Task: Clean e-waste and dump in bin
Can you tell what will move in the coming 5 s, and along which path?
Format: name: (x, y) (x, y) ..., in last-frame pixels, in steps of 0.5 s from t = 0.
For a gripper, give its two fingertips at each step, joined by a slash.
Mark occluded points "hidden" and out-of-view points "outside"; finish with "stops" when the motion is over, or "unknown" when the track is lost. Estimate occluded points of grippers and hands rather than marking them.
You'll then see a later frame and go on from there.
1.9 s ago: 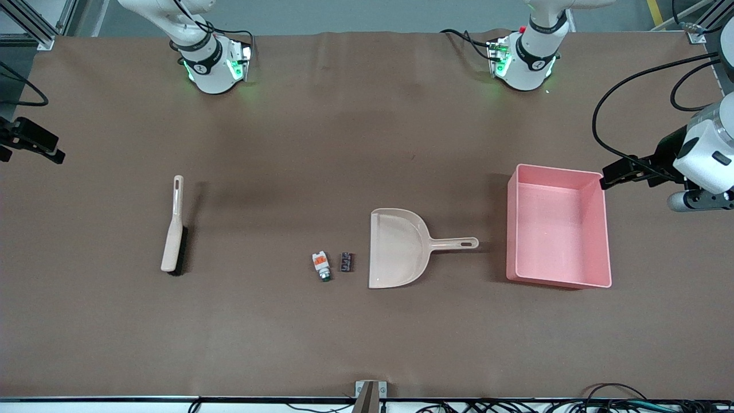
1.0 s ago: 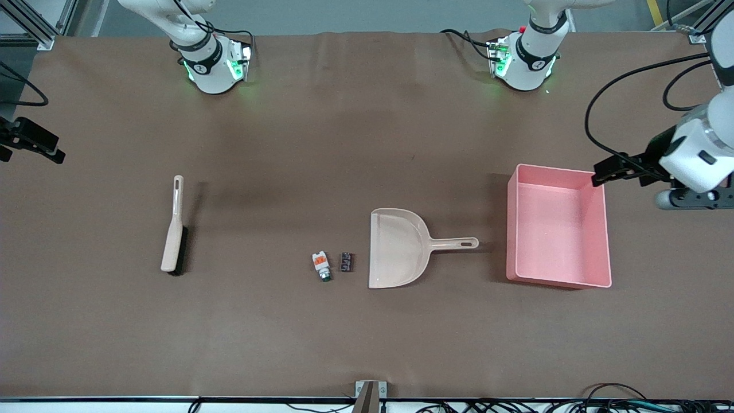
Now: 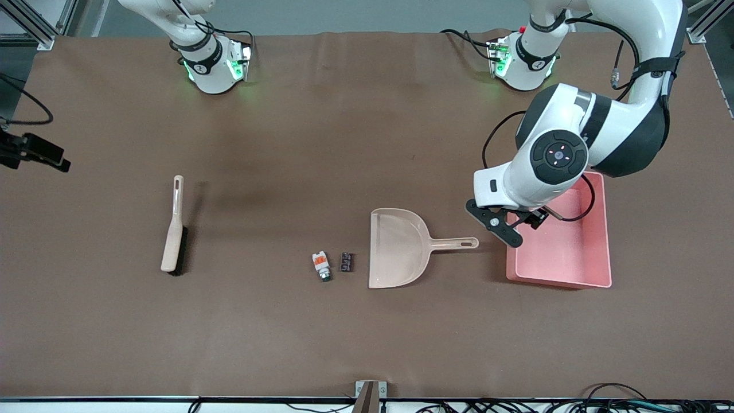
beige hand brush: (174, 229) (174, 229) (174, 229) (174, 229) (174, 229) (174, 229) (174, 230) (173, 232) (180, 233) (218, 234) (256, 235)
robot's left gripper: (489, 195)/(520, 219) (483, 209)/(508, 236) (492, 227)/(501, 260) (477, 226)/(479, 257) (464, 230)/(468, 261) (447, 234)/(450, 263) (442, 237)/(444, 262) (434, 234)/(436, 259) (434, 237)/(436, 257) (434, 242)/(435, 255) (433, 244)/(434, 255)
robot's right gripper: (21, 164)/(67, 167) (60, 184)/(100, 186) (105, 203)/(139, 205) (139, 217)/(170, 217) (154, 227)/(184, 227) (159, 227)/(187, 227) (167, 228)/(186, 228) (170, 229)/(183, 229) (170, 235)/(183, 235) (209, 236)/(222, 236) (254, 233)/(267, 234)

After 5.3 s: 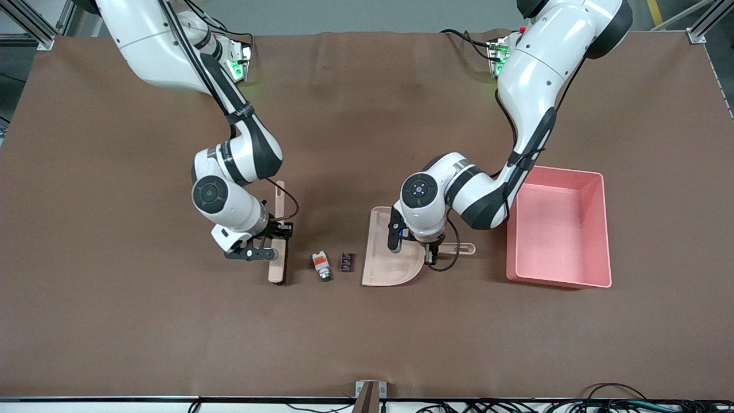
beige hand brush: (279, 235) (296, 238) (307, 237) (322, 233) (341, 230) (360, 227) (374, 225) (372, 224) (355, 224) (286, 227) (218, 229)
beige dustpan: (403, 248) (403, 248) (404, 248) (407, 247) (409, 247) (410, 247) (411, 248) (412, 249) (412, 251) (406, 261) (401, 271)
white, orange and green switch: (321, 266) (321, 266) (323, 266) (335, 265) (350, 264) (366, 262) (378, 262) (382, 263) (384, 266) (381, 276) (378, 286)
black capacitor: (346, 262) (346, 262) (346, 262) (350, 262) (368, 266) (386, 270) (399, 273) (395, 272) (392, 275) (397, 287) (401, 299)
robot's left gripper: (434, 246)/(433, 256) (433, 246)/(433, 256) (435, 246)/(435, 257) (438, 244)/(437, 255) (440, 243)/(439, 254) (442, 244)/(442, 255) (442, 244)/(442, 255) (443, 244)/(443, 255) (443, 246)/(443, 257) (437, 247)/(438, 259) (419, 260)/(421, 272)
robot's right gripper: (274, 237)/(287, 237) (293, 239)/(306, 239) (301, 237)/(314, 237) (319, 232)/(331, 231) (342, 225)/(354, 225) (363, 220)/(375, 219) (374, 218)/(387, 217) (382, 217)/(395, 216) (356, 223)/(368, 225) (253, 238)/(268, 239) (176, 241)/(190, 242)

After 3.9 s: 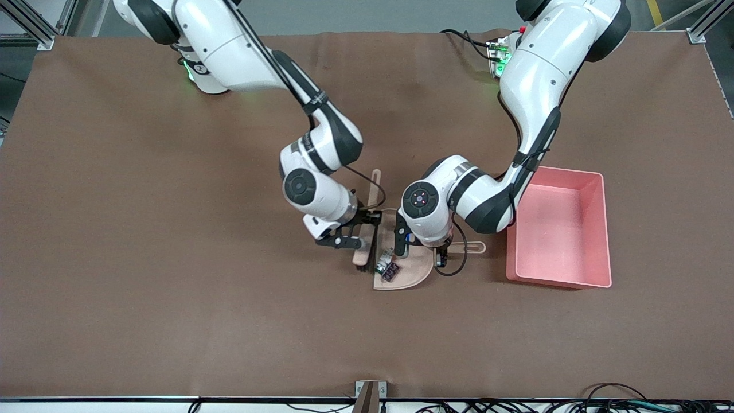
beige hand brush: (369, 224) (301, 226) (233, 228) (168, 230) (173, 218) stops
beige dustpan: (413, 249) (407, 259) (402, 269) (401, 277) (498, 242) (566, 228) (626, 216) (603, 215) (593, 215) (551, 224) (469, 240)
white, orange and green switch: (384, 264) (381, 274) (379, 284) (382, 292) (496, 258) (565, 244) (627, 231) (569, 231) (536, 231) stops
black capacitor: (391, 272) (396, 284) (400, 297) (409, 307) (503, 271) (572, 257) (634, 243) (565, 248) (524, 250) stops
robot's left gripper: (443, 245)/(443, 256) (440, 246)/(440, 258) (421, 257)/(423, 269) (437, 270)/(440, 283) (530, 238)/(532, 251) (610, 220)/(612, 232) (672, 210)/(675, 223) (629, 206)/(630, 219) (634, 205)/(635, 218) (630, 214)/(632, 227) (507, 237)/(509, 249)
robot's right gripper: (366, 221)/(378, 222) (277, 235)/(291, 237) (191, 240)/(206, 241) (165, 226)/(178, 226) (169, 215)/(181, 214) (170, 212)/(182, 212) (169, 213)/(184, 213) (145, 227)/(175, 227) (112, 219)/(148, 216) (81, 178)/(123, 174) (33, 163)/(79, 161)

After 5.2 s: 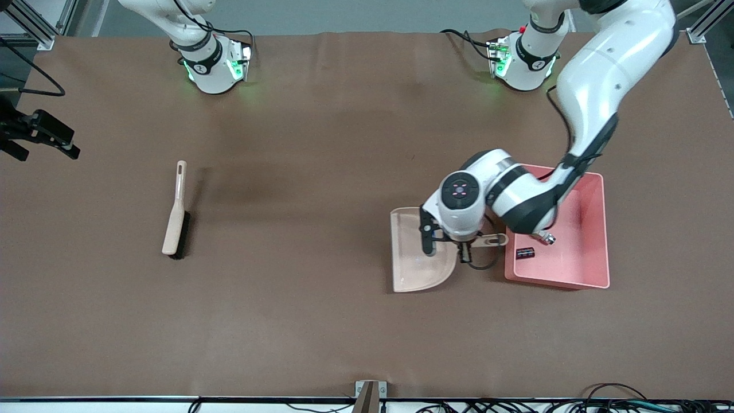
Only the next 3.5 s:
beige dustpan: (430, 248) (413, 246) (400, 244) stops
robot's left gripper: (464, 240)/(466, 252) (427, 234)/(428, 245) (433, 237)/(445, 266) (537, 245)/(573, 273) (663, 188)/(719, 200) (620, 211)/(666, 212) (630, 212)/(676, 214) (653, 186)/(704, 185)
robot's right gripper: (29, 157)/(76, 156) (35, 150)/(81, 148) (32, 147)/(78, 145) (29, 148)/(76, 146) (17, 146)/(67, 146) stops

